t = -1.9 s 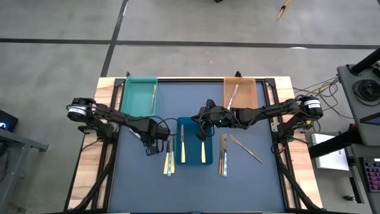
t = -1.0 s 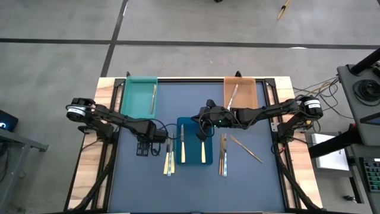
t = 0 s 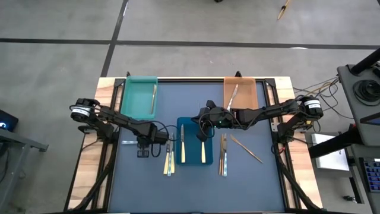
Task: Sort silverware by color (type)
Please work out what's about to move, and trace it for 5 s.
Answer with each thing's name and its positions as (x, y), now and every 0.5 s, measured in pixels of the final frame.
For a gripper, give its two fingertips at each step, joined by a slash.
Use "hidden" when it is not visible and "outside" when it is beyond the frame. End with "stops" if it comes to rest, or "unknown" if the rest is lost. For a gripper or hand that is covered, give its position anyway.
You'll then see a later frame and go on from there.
silver table knife: (139, 142) (141, 140) (155, 134) (168, 142) (174, 148) (178, 148) (185, 144) (188, 143) (189, 144) (196, 147) (196, 151)
robot's left gripper: (142, 142)/(142, 142) (143, 139)/(143, 139) (158, 134)/(158, 134) (169, 142)/(169, 142) (176, 150)/(176, 150) (181, 151)/(181, 151) (188, 146)/(188, 146) (190, 145)/(189, 145) (190, 143)/(189, 145) (188, 136)/(186, 142) (187, 132)/(186, 137)
robot's right gripper: (191, 119)/(191, 119) (191, 119)/(191, 119) (191, 123)/(191, 123) (186, 128)/(186, 128) (184, 137)/(184, 136) (186, 145)/(182, 136) (186, 148)/(182, 139) (185, 145)/(184, 142) (185, 145)/(185, 145) (184, 142)/(184, 142) (187, 132)/(187, 132)

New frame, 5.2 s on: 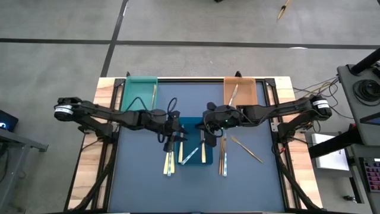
robot's left gripper: (188, 134)/(188, 139) (193, 143)/(193, 148) (193, 142)/(195, 147) (194, 140)/(198, 145) (198, 140)/(202, 145) (201, 141)/(205, 146) (194, 140)/(197, 145) (192, 140)/(195, 145) (193, 141)/(197, 146) (193, 143)/(196, 147) (194, 144)/(194, 144)
robot's right gripper: (195, 127)/(195, 127) (202, 131)/(202, 131) (211, 139)/(211, 139) (215, 139)/(215, 139) stops

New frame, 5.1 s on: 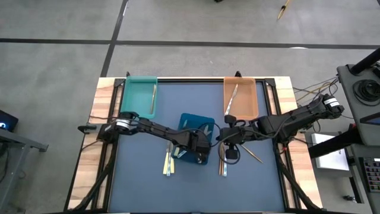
silver table knife: (191, 147) (190, 144) (189, 141) (186, 150) (182, 156) (180, 157) (179, 158) (179, 158) (178, 159) (189, 168) (198, 176)
cream-handled knife: (181, 138) (187, 140) (192, 143) stops
robot's left gripper: (194, 143)/(194, 144) (194, 134)/(194, 135) (196, 132)/(196, 132) (190, 150)/(190, 150) (184, 157)/(184, 157) (179, 160)/(179, 160) (179, 158)/(179, 158) (179, 158)/(179, 158) (181, 156)/(178, 159) (180, 157)/(180, 157) (172, 145)/(172, 145)
robot's right gripper: (216, 139)/(216, 139) (217, 140)/(217, 140) (224, 137)/(224, 137) (213, 140)/(213, 140) (195, 145)/(195, 145) (185, 160)/(181, 152) (179, 167)/(173, 155) (176, 159)/(175, 159) (175, 156)/(175, 156) (175, 156)/(175, 156) (203, 139)/(203, 139)

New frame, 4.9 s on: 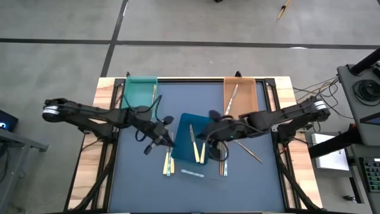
silver table knife: (198, 175) (198, 177) (198, 178) (197, 179) (197, 179) (199, 182) (201, 185) stops
robot's left gripper: (175, 147)/(175, 147) (172, 148)/(172, 148) (176, 166)/(176, 166) (183, 185)/(183, 185) (188, 187)/(188, 188) (192, 180)/(191, 186) (191, 183)/(190, 189) (193, 180)/(191, 186) (190, 182)/(190, 184) (190, 183)/(190, 183) (190, 185)/(190, 185)
robot's right gripper: (197, 137)/(197, 137) (210, 161)/(210, 161) (212, 175)/(212, 175) (203, 177)/(203, 177) (204, 181)/(204, 181) (200, 175)/(200, 175) (195, 180)/(195, 180) (194, 183)/(194, 183) (192, 188)/(192, 188) (193, 192)/(193, 192) (202, 197)/(202, 197)

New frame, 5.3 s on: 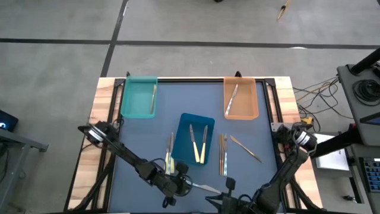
silver table knife: (203, 187) (203, 187) (204, 187) (202, 186) (197, 182) (178, 177) (145, 172) (153, 175) (166, 170) (175, 163) (178, 159)
robot's left gripper: (191, 187)/(191, 188) (193, 179)/(192, 185) (191, 184)/(190, 186) (191, 187)/(191, 187) (191, 185)/(191, 186) (166, 167)/(166, 168) (143, 170)/(143, 170) (154, 174)/(154, 175) (164, 167)/(164, 168) (173, 160)/(173, 160) (178, 155)/(178, 155)
robot's right gripper: (205, 197)/(205, 197) (205, 196)/(205, 196) (205, 196)/(205, 196) (206, 197)/(206, 197) (211, 198)/(211, 198) (221, 179)/(221, 179) (184, 173)/(184, 173) (171, 158)/(171, 158) (173, 165)/(170, 157) (176, 170)/(170, 158) (175, 168)/(171, 161)

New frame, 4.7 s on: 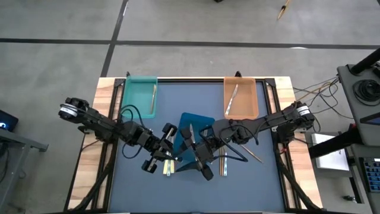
silver table knife: (178, 159) (177, 158) (175, 157) (186, 143) (206, 119) (227, 95) (238, 92) (241, 96) stops
robot's left gripper: (176, 157)/(176, 157) (178, 155)/(177, 155) (177, 153)/(176, 156) (177, 148)/(175, 152) (167, 118)/(167, 124) (166, 103)/(167, 107) (165, 84)/(167, 87) stops
robot's right gripper: (176, 170)/(171, 159) (174, 165)/(172, 161) (172, 161)/(172, 160) (176, 151)/(176, 151) (202, 91)/(202, 91) (235, 75)/(235, 75) (234, 92)/(234, 92) (238, 96)/(239, 97) (238, 94)/(238, 94) stops

